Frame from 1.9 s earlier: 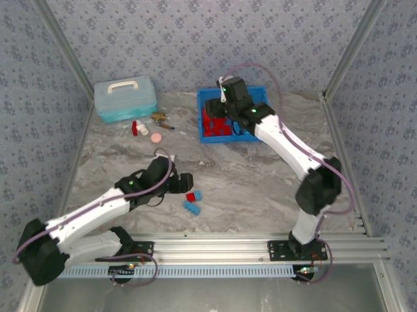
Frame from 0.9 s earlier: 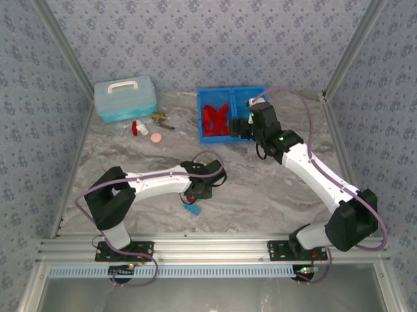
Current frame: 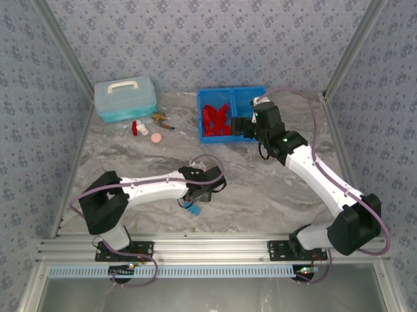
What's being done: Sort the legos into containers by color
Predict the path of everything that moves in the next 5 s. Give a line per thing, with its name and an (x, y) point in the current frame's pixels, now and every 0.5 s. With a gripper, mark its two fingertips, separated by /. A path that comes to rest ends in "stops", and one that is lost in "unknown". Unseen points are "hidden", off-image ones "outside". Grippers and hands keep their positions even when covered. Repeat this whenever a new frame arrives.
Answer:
small blue lego brick: hidden (223, 150) hidden hidden hidden hidden hidden hidden (242, 122) stops
long blue lego brick: (192, 207) (192, 207) (192, 207) (192, 207) (192, 207) (192, 207) (192, 207) (192, 207) (192, 207) (196, 201) (199, 196)
robot's left gripper: (186, 191)/(203, 192) (198, 189)/(216, 192) (210, 158)/(232, 162) (220, 148)/(235, 149) (226, 150)/(232, 150) (250, 94)/(257, 94) (243, 107)/(256, 109) (208, 99)/(233, 102) (153, 152)/(177, 154) (147, 156)/(172, 157) (158, 150)/(181, 153)
robot's right gripper: (235, 121)/(259, 121) (234, 122)/(259, 121) (240, 131)/(265, 131) (257, 136)/(282, 139) (264, 138)/(289, 142) (273, 146)/(298, 152) (274, 150)/(299, 157) (235, 173)/(257, 164) (193, 215)/(206, 197) (193, 212)/(195, 208) (220, 165)/(224, 162)

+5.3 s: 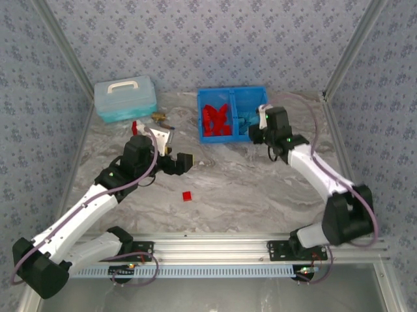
small red lego brick: (187, 196) (187, 196) (187, 196) hidden hidden hidden hidden hidden (225, 120) stops
robot's left gripper: (172, 150)/(192, 156) (182, 157)/(201, 167) (173, 180)/(196, 180) (169, 204)/(192, 198) (180, 200)/(189, 198) (187, 177)/(194, 176) (206, 114)/(213, 112) (216, 110)/(221, 108) (215, 112)/(230, 107) (187, 110)/(211, 116) (129, 157)/(154, 156)
robot's right gripper: (251, 130)/(256, 129) (246, 114)/(254, 115) (247, 110)/(263, 111) (255, 127)/(278, 129) (258, 126)/(282, 128) (253, 127)/(277, 129) (247, 129)/(271, 130) (239, 139)/(263, 138) (242, 139)/(267, 139) (282, 150)/(307, 156) (284, 154)/(307, 158)

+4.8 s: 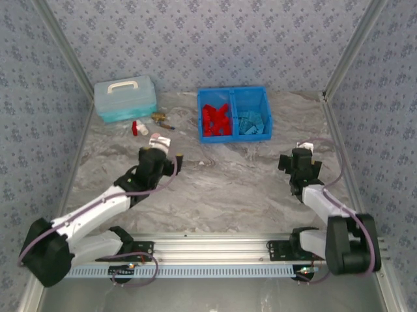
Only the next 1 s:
robot's left gripper: (152, 149)/(176, 154) (112, 157)/(137, 153) (111, 156)/(133, 152)
robot's right gripper: (287, 157)/(311, 162) (282, 151)/(304, 153) (277, 149)/(299, 150)

